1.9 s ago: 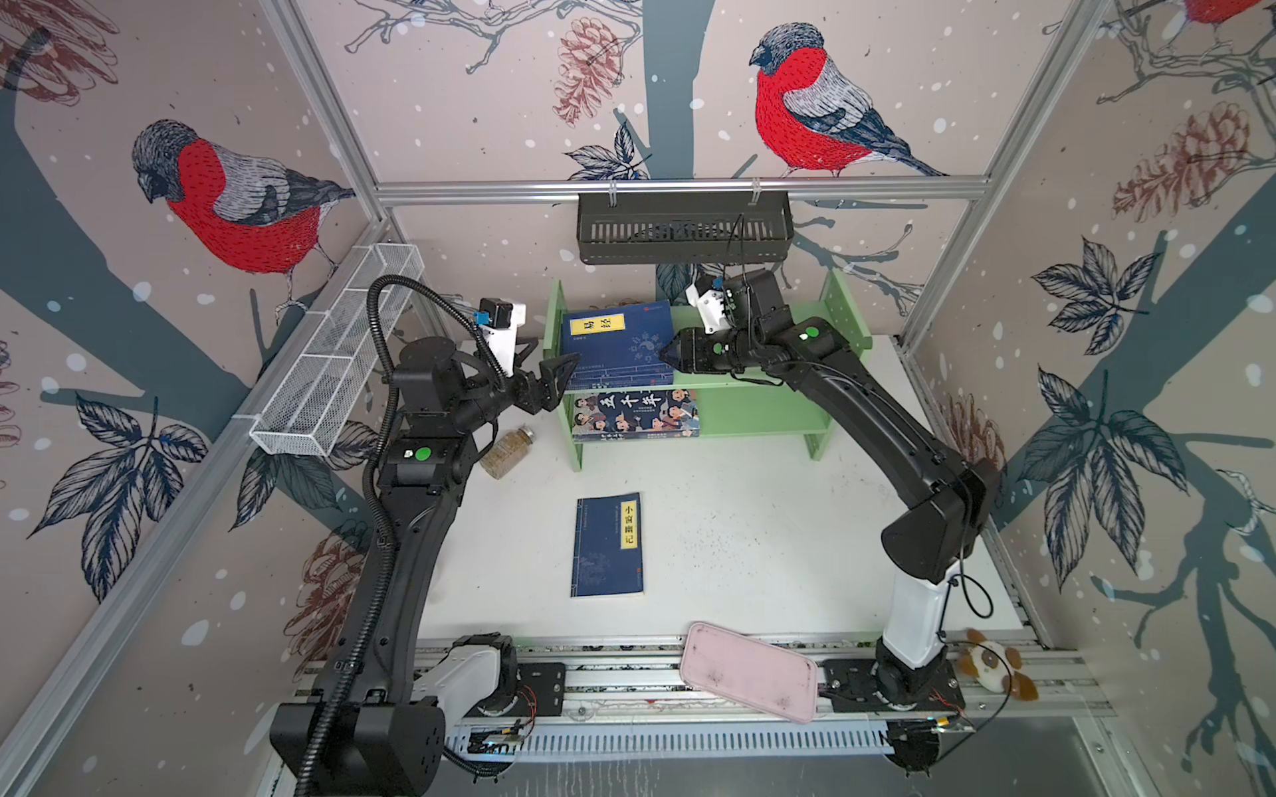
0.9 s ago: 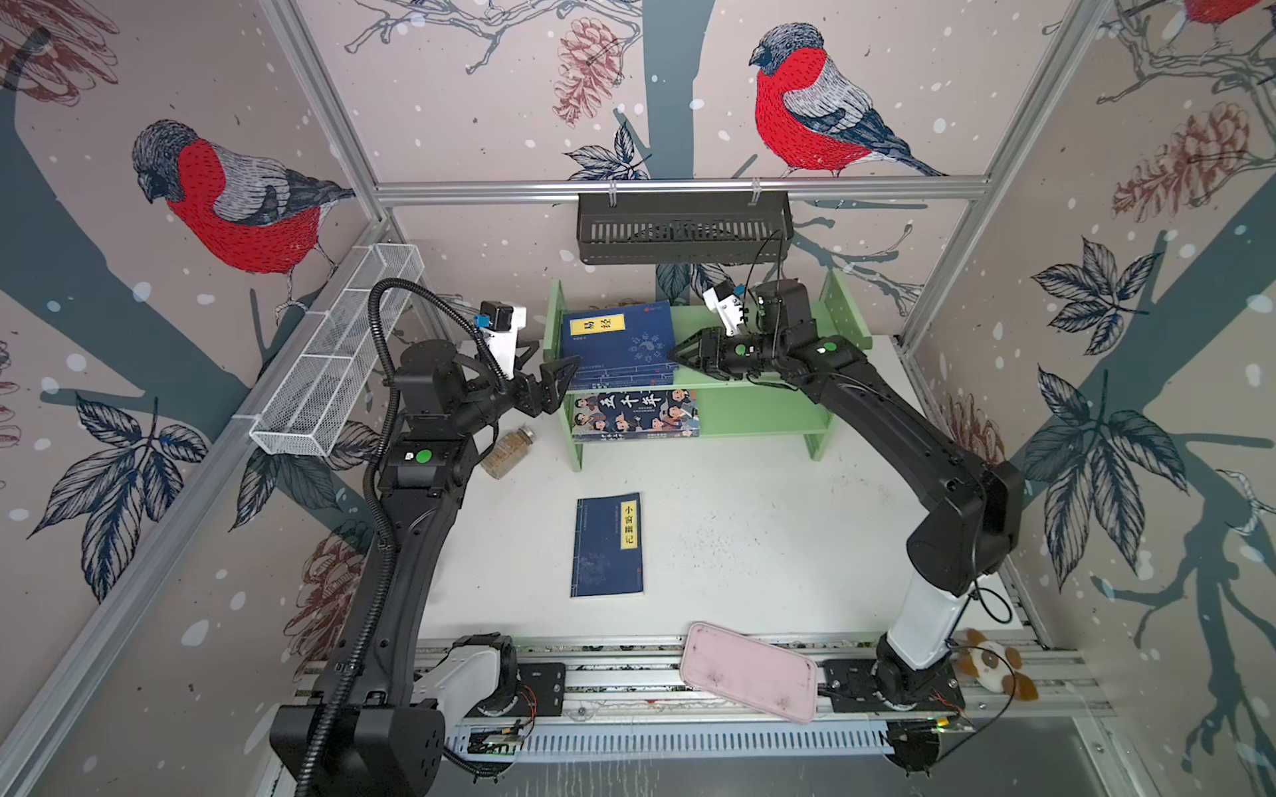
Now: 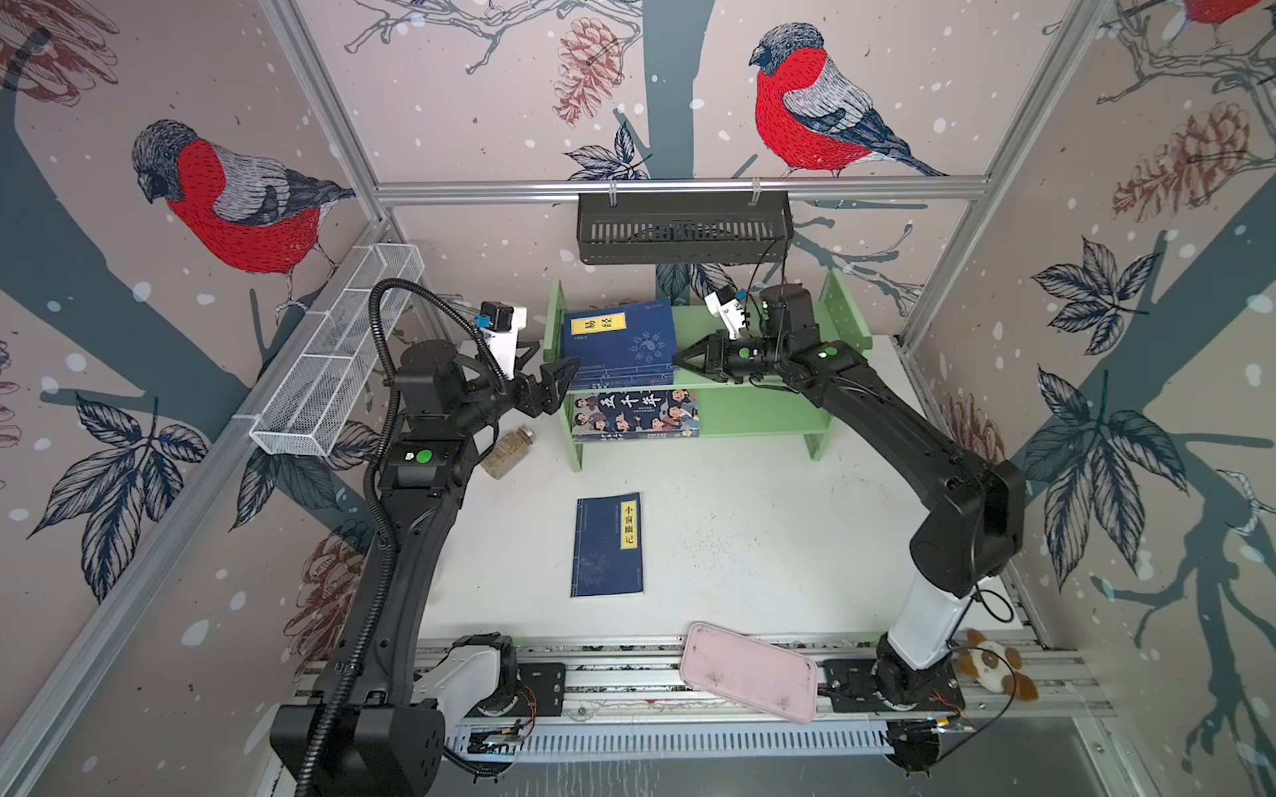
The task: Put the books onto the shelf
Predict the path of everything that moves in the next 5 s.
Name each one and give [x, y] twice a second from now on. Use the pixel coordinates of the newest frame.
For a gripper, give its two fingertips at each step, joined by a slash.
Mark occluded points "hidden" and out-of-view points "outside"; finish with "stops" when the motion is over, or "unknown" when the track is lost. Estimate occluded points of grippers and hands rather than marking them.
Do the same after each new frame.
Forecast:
robot's left gripper: [540, 343]/[578, 360] [541, 343]/[579, 360] [541, 343]/[579, 360] [541, 343]/[579, 359] [541, 342]/[579, 357] [541, 341]/[579, 358] [525, 358]/[567, 379] [529, 375]/[569, 397] stops

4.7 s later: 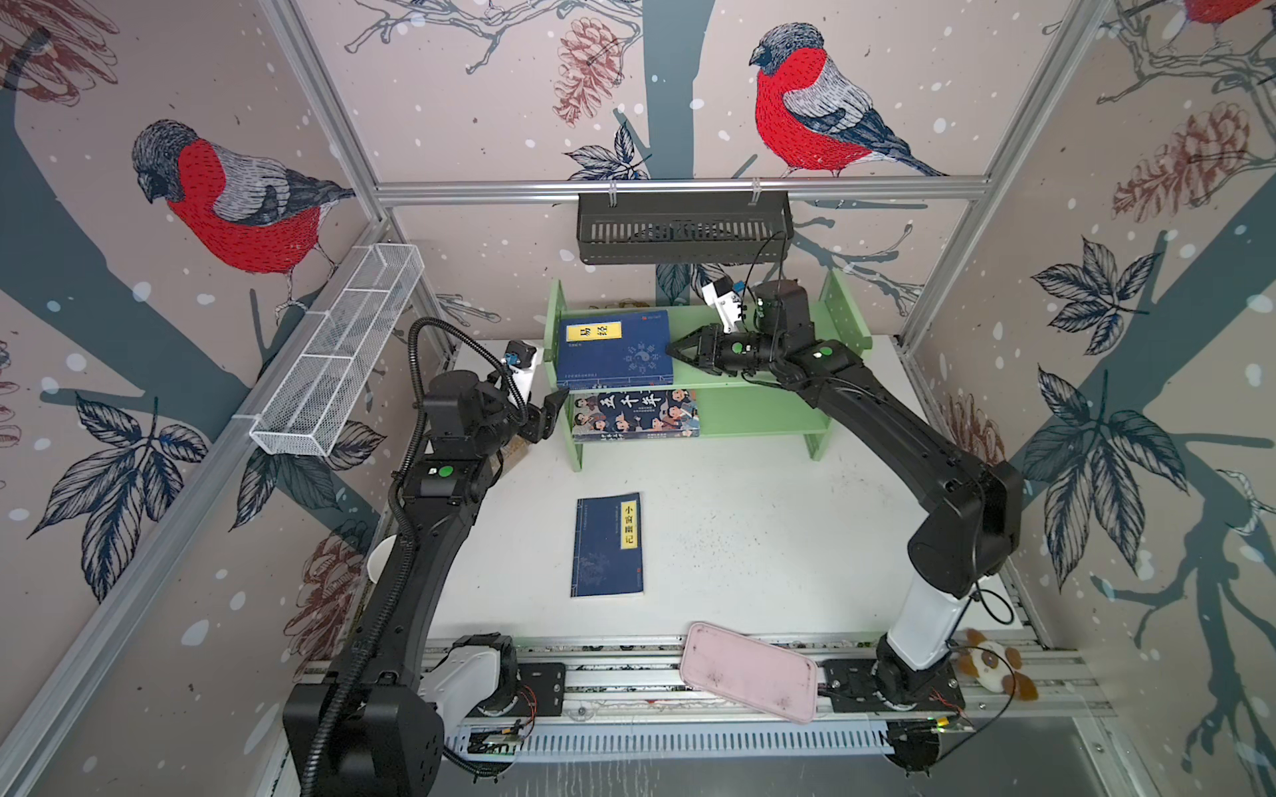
robot's left gripper: [533, 373]/[567, 390] [532, 372]/[566, 388] [533, 371]/[566, 387] [533, 371]/[566, 387] [533, 371]/[566, 387] [534, 371]/[567, 387] [532, 370]/[565, 385] [526, 371]/[567, 389] [533, 424]/[573, 432] [550, 504]/[582, 490] [557, 529]/[586, 510]
robot's right gripper: [666, 349]/[671, 351] [676, 346]/[686, 349] [682, 373]/[699, 369] [667, 382]/[687, 374] [666, 386]/[687, 378] [667, 381]/[688, 374] [666, 381]/[687, 374] [677, 379]/[699, 371] [714, 441]/[734, 432] [687, 512]/[704, 506] [669, 535]/[687, 533]

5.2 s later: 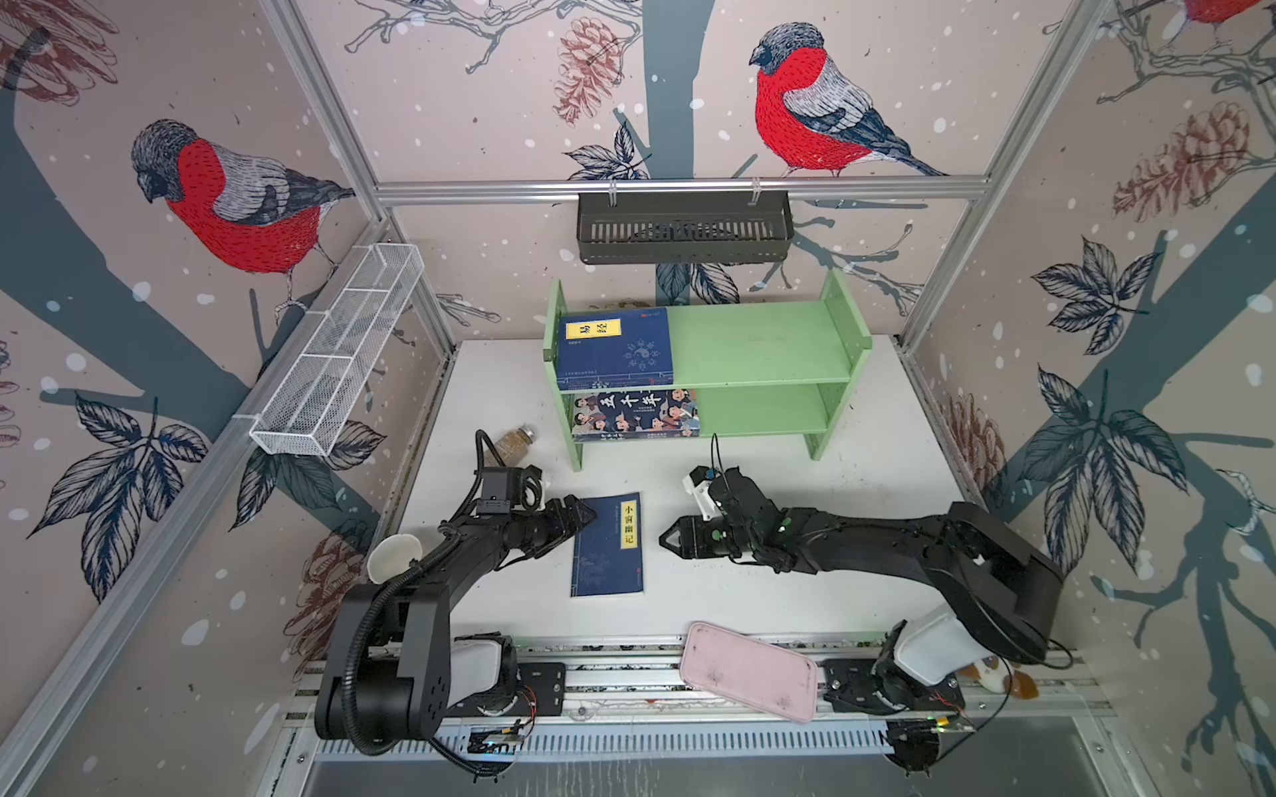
blue book with four-character label: [608, 544] [622, 548] [638, 548] [644, 533] [651, 519] [647, 495] [630, 409] [620, 361] [620, 358] [614, 354] [633, 357]
robot's left gripper: [567, 535]/[595, 517] [591, 539]/[616, 526] [598, 538]/[625, 529] [579, 497]/[608, 494] [611, 501]/[627, 502] [630, 477]/[632, 477] [616, 391]/[618, 392] [593, 342]/[594, 341] [592, 347]/[593, 346] [587, 349]/[587, 347] [593, 368]/[598, 367]
robot's right gripper: [661, 541]/[678, 540] [646, 546]/[662, 548] [655, 544]/[657, 544] [659, 516]/[661, 515] [666, 504]/[668, 503] [662, 496]/[672, 485] [738, 414]/[757, 404] [683, 428]/[697, 420] [653, 418]/[662, 412] [641, 398]/[642, 397] [673, 385]/[674, 384]

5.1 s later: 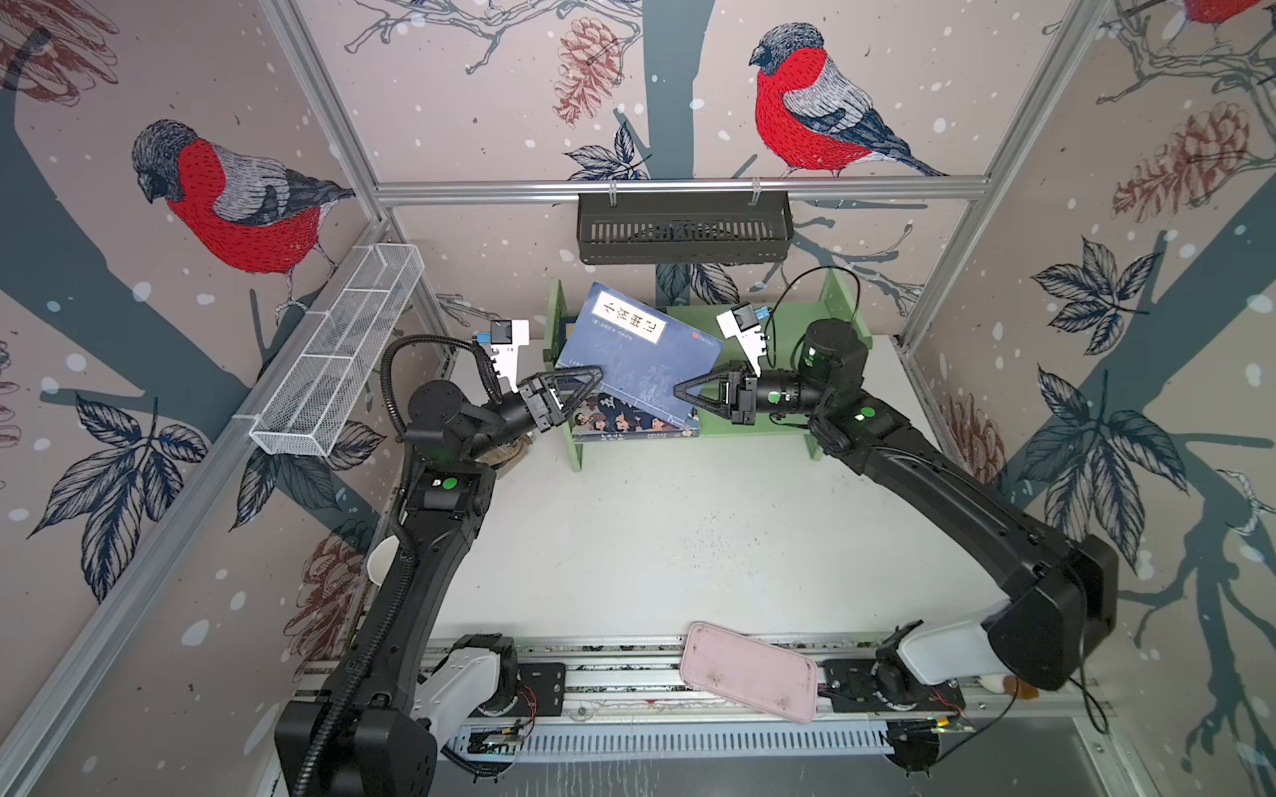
blue book with four-character label: [638, 359] [636, 369] [632, 355] [631, 342] [643, 325] [637, 335] [633, 339] stops
robot's left gripper: [594, 371]/[600, 371] [598, 381]/[599, 381] [595, 368]/[596, 368] [591, 364]/[592, 363] [562, 353]/[575, 350] [554, 350]/[572, 350] [556, 351]/[575, 351] [559, 352]/[577, 352] [550, 353]/[574, 360] [541, 362]/[570, 375] [542, 376]/[576, 397]
robot's right gripper: [675, 389]/[676, 388] [676, 399]/[676, 397] [681, 390]/[681, 386] [673, 377]/[672, 377] [692, 351]/[692, 351] [681, 354]/[681, 355] [673, 352]/[674, 353] [671, 353]/[672, 357] [675, 341]/[680, 348] [685, 329]/[692, 335] [690, 346]/[697, 351]

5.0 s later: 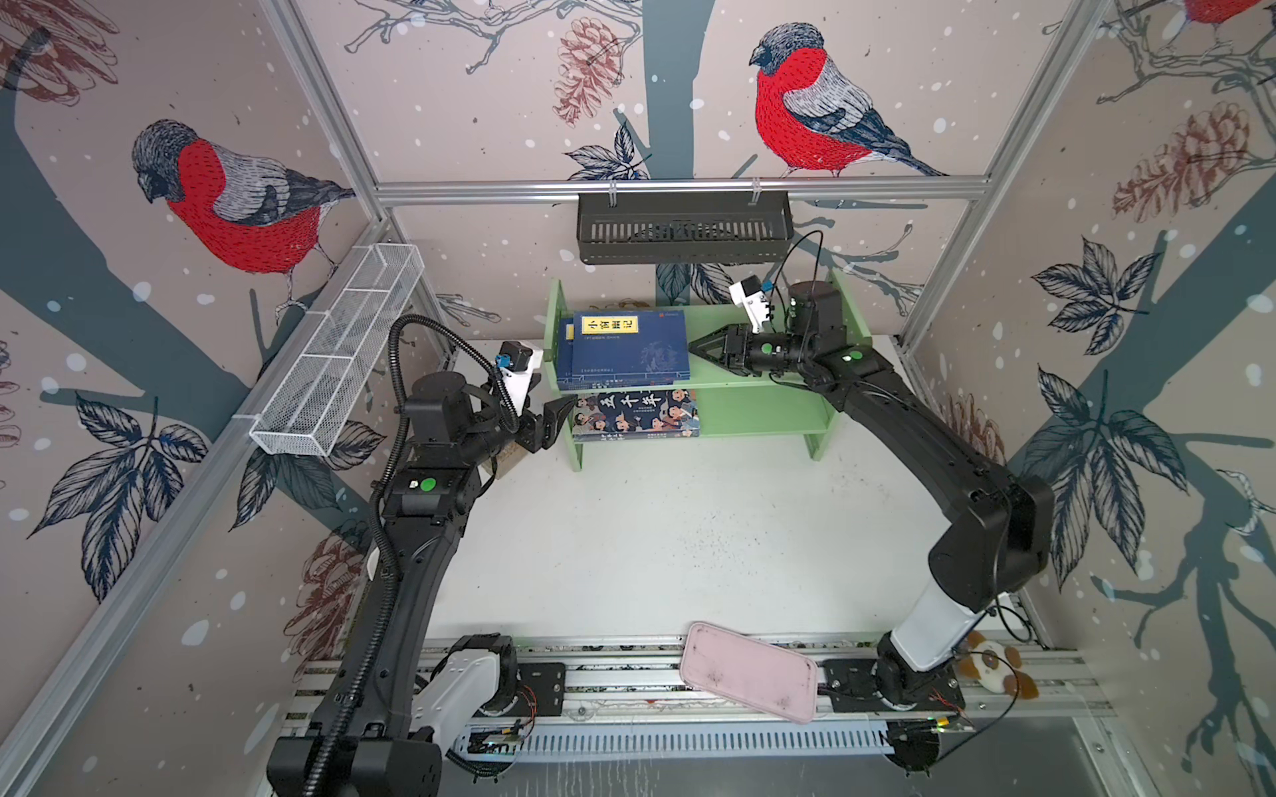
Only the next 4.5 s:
robot's right gripper: [690, 346]/[697, 351] [682, 352]/[688, 354] [677, 354]/[681, 355] [670, 351]/[674, 352] [665, 346]/[670, 347] [665, 345]/[671, 347] [673, 343]/[679, 345] [671, 365]/[686, 360] [675, 385]/[694, 376] [666, 387]/[684, 377]

